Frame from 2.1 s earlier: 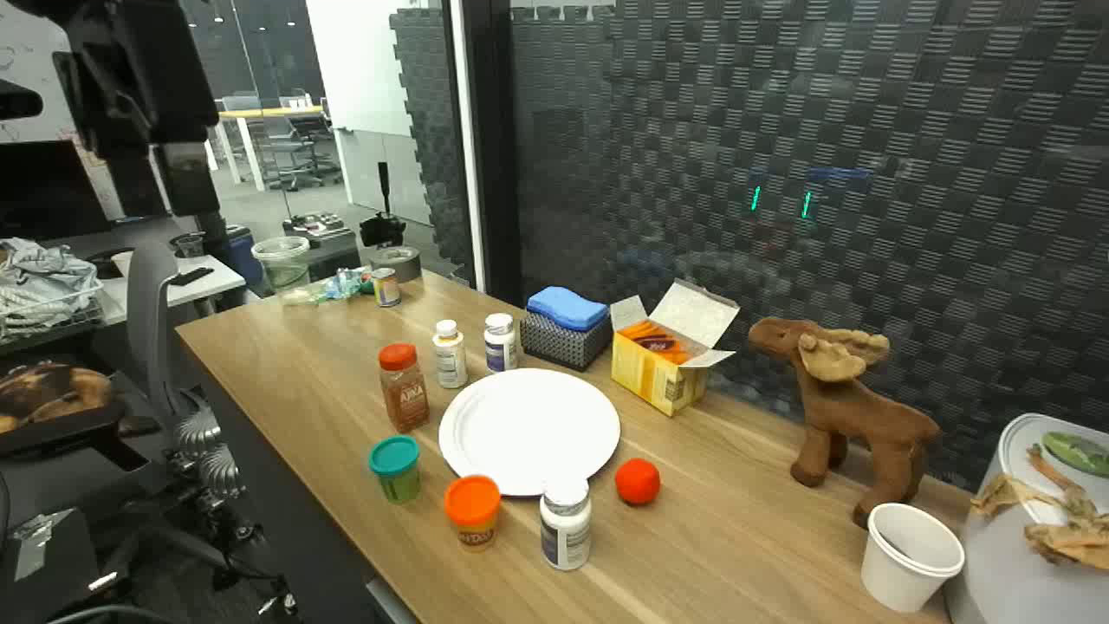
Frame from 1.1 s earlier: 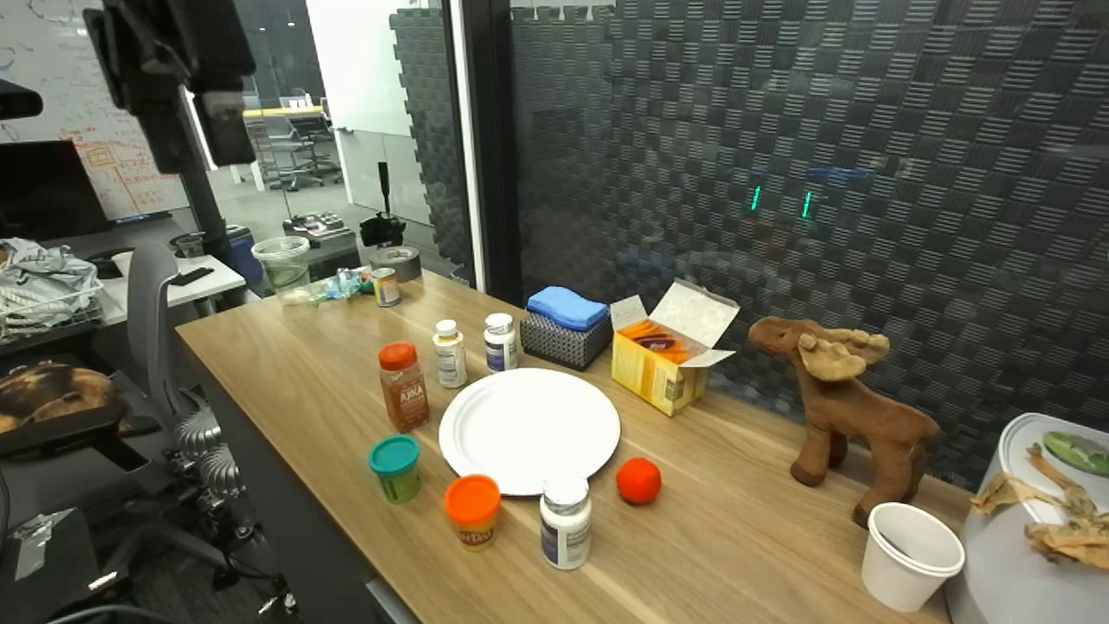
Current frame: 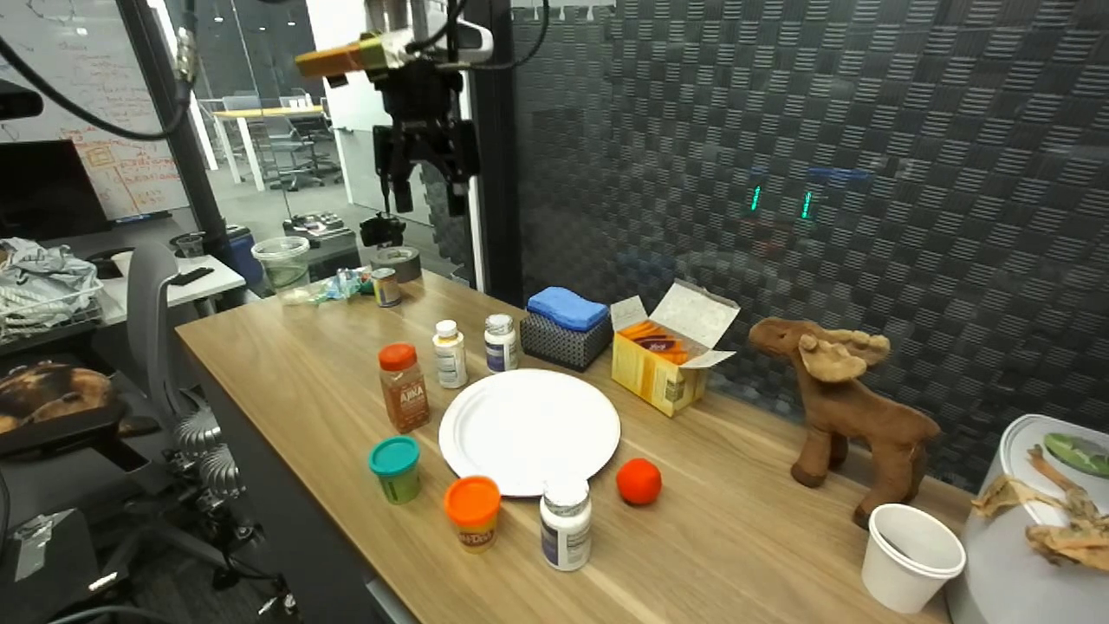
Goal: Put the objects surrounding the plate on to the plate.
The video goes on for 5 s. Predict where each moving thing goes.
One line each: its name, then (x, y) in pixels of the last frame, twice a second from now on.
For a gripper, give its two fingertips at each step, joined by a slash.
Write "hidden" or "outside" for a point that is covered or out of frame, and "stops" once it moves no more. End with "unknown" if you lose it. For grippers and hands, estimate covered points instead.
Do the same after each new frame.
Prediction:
white bottle with purple label: (501, 343) (501, 343) (501, 343) (501, 343) (501, 343) (503, 343) (513, 335) (529, 319) (544, 335) (558, 368) (561, 387)
gripper: (460, 216)/(411, 213) (507, 269)/(461, 261) (505, 301)/(461, 290) (496, 330)/(452, 316) (505, 332)/(461, 318) (515, 338)/(481, 328) (513, 332)/(490, 326) (532, 302)/(509, 296) (549, 336)/(525, 328) (566, 362)/(542, 352) (570, 381)/(546, 369)

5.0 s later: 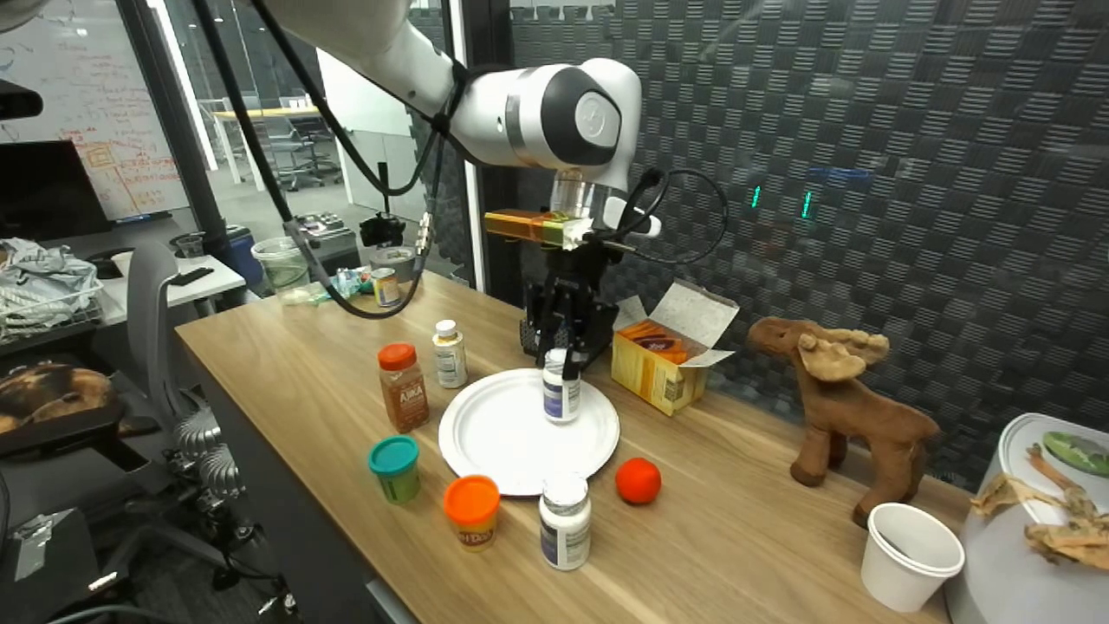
gripper: (570, 381)/(546, 369) (574, 380)/(538, 364) (567, 303)/(525, 287) (494, 258)/(457, 245) (459, 290)/(420, 280) (456, 301)/(413, 291) (462, 310)/(418, 300) (469, 329)/(424, 318) (473, 333)/(438, 325) (462, 336)/(446, 332) (449, 335)/(435, 329)

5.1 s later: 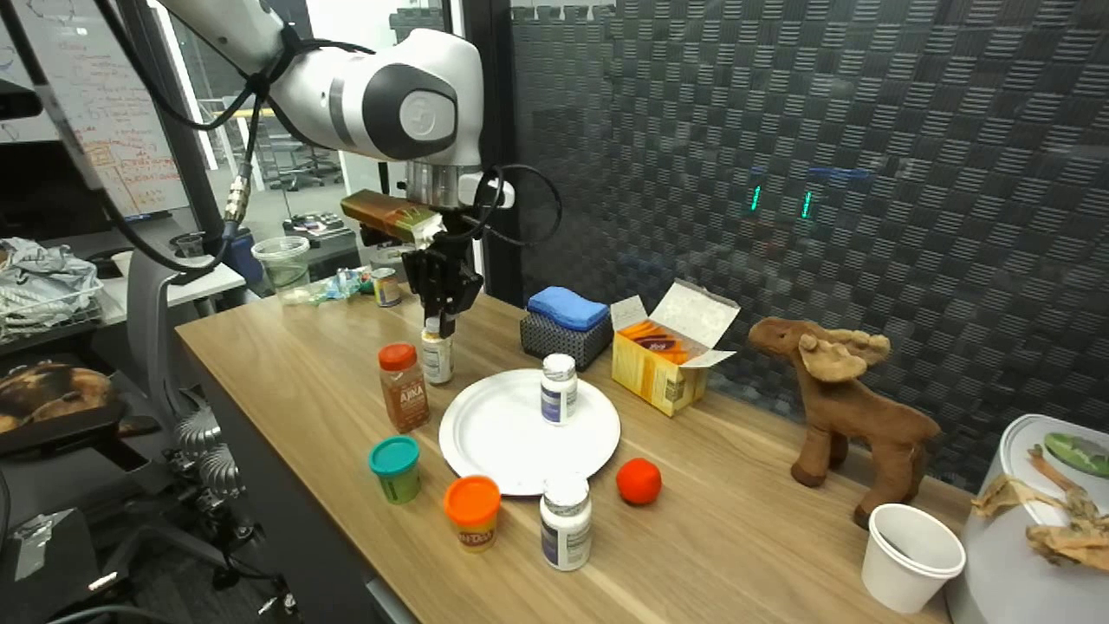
small white bottle with yellow label: (437, 350) (456, 327) (486, 339) (507, 358) (525, 368) (532, 368) stops
gripper: (448, 334)/(434, 327) (464, 316)/(454, 306) (491, 321)/(486, 310) (510, 342)/(508, 331) (530, 354)/(529, 344) (543, 353)/(541, 344) (535, 358)/(528, 338) (490, 345)/(480, 324) (442, 357)/(428, 340) (449, 371)/(416, 358) (454, 369)/(408, 356)

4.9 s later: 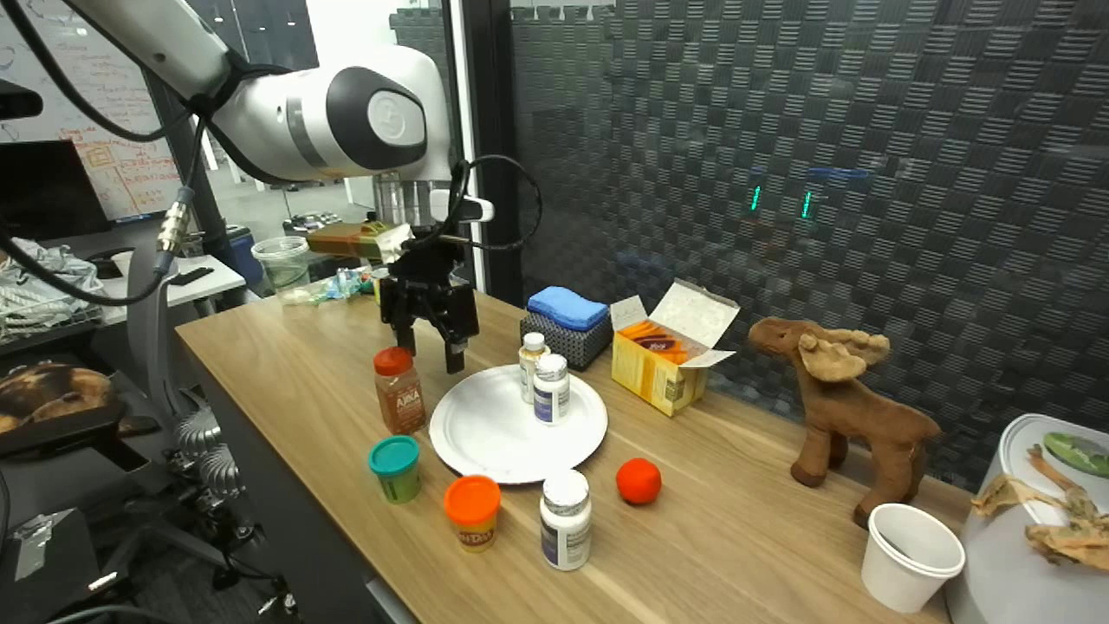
gripper: (456, 370)/(411, 358) (434, 365)/(391, 346) (411, 364)/(381, 340) (444, 339)/(419, 319) (422, 337)/(399, 321) (418, 350)/(395, 334) (417, 346)/(384, 334) (433, 361)/(394, 346) (424, 373)/(385, 357) (407, 381)/(381, 368) (395, 386)/(379, 375)

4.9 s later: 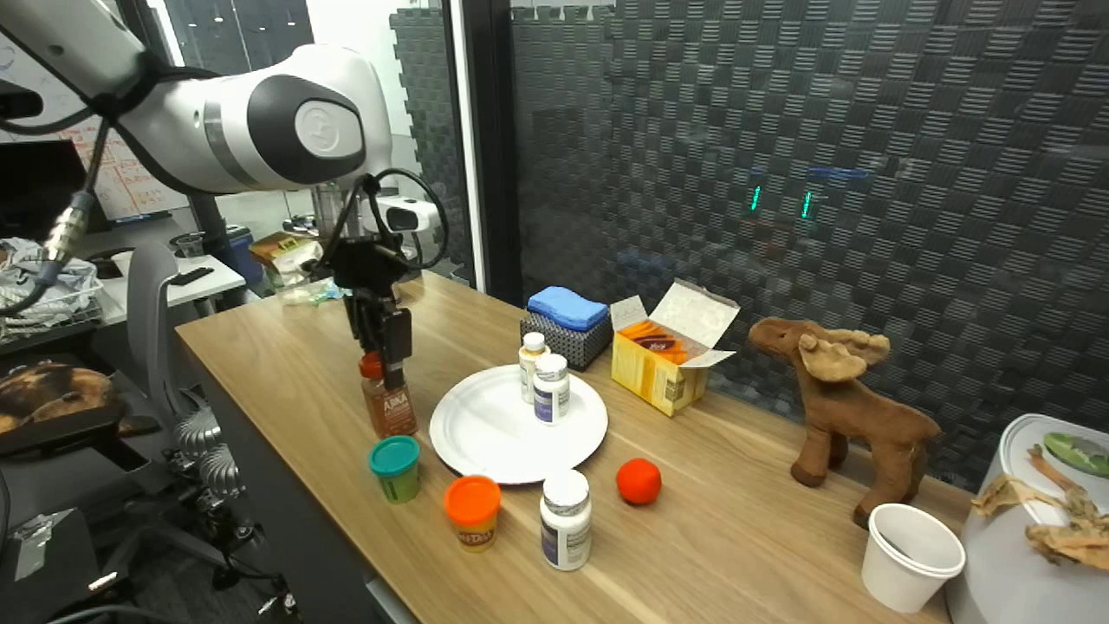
spice jar with red lid: (386, 397) (401, 355) (458, 317) (475, 331) (480, 345) (494, 358) (506, 369) stops
gripper: (396, 386)/(380, 375) (407, 349)/(393, 337) (471, 305)/(456, 295) (485, 322)/(468, 311) (490, 338)/(473, 327) (514, 355)/(497, 343) (518, 361)/(500, 349) (516, 353)/(486, 334) (498, 354)/(471, 328) (456, 415)/(437, 379) (450, 435)/(431, 397)

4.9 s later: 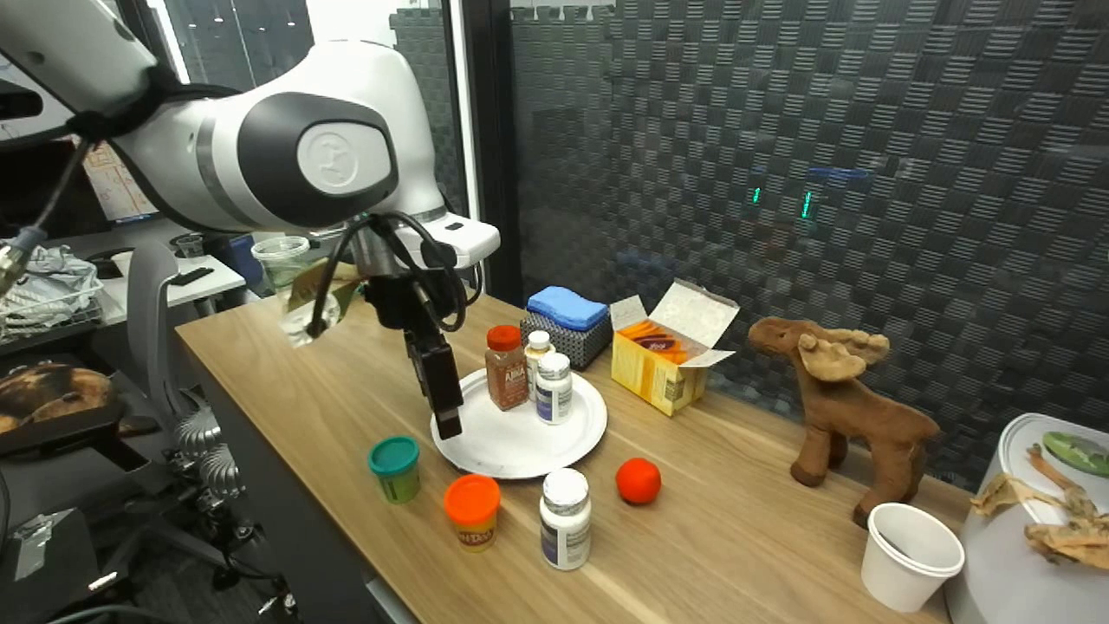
green tub with teal lid: (397, 470) (397, 470) (396, 466) (396, 463) (395, 459) (427, 400) (457, 367) (475, 386) (473, 391) (472, 397) (471, 400)
gripper: (452, 433)/(433, 394) (434, 449)/(413, 412) (413, 466)/(392, 429) (404, 480)/(385, 446) (404, 475)/(395, 454) (429, 417)/(418, 400) (476, 372)/(457, 361) (491, 402)/(467, 393) (490, 408)/(465, 400) (492, 409)/(458, 399) (512, 390)/(466, 375)

